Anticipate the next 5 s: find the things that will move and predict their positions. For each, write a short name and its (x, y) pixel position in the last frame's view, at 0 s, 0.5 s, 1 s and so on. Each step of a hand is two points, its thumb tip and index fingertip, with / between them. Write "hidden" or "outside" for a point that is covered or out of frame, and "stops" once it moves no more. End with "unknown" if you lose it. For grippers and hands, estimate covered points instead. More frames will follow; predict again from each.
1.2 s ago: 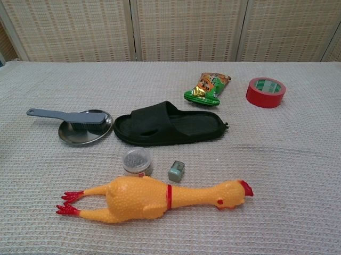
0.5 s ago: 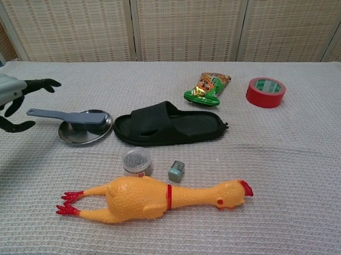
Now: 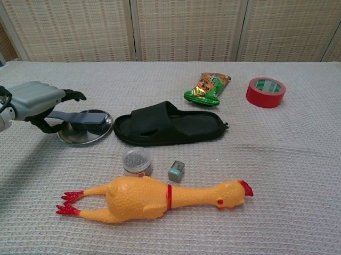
grey-blue cleaning brush: (72, 118) (72, 118) (70, 120) (69, 116) (73, 106) (85, 99) (107, 102) (121, 106) (115, 106) (117, 107) (108, 107)
black slipper: (168, 125) (168, 125) (168, 125) (168, 125) (168, 125) (167, 124) (163, 124) stops
left robot hand: (64, 125)/(86, 99) (72, 129)/(88, 109) (74, 131)/(83, 114) (74, 127)/(81, 110) (79, 116)/(85, 100) (92, 109)/(97, 92) (109, 114)/(118, 95) (121, 120)/(132, 99) (119, 118)/(128, 100) (123, 119)/(133, 100) (121, 118)/(132, 100)
right robot hand: outside outside outside outside (261, 130)/(227, 102) (240, 138)/(209, 117) (223, 144)/(195, 127) stops

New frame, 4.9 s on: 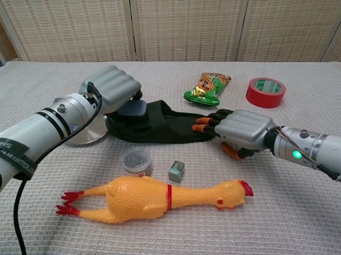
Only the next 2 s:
grey-blue cleaning brush: (112, 107) (93, 107) (69, 115) (67, 121) (72, 121)
left robot hand: (125, 118)/(135, 100) (107, 118)/(117, 100) (81, 127)/(90, 108) (80, 132)/(94, 112) (80, 132)/(102, 108)
right robot hand: (222, 144)/(193, 128) (223, 143)/(194, 128) (226, 137)/(193, 117) (230, 123)/(195, 97) (233, 116)/(198, 88)

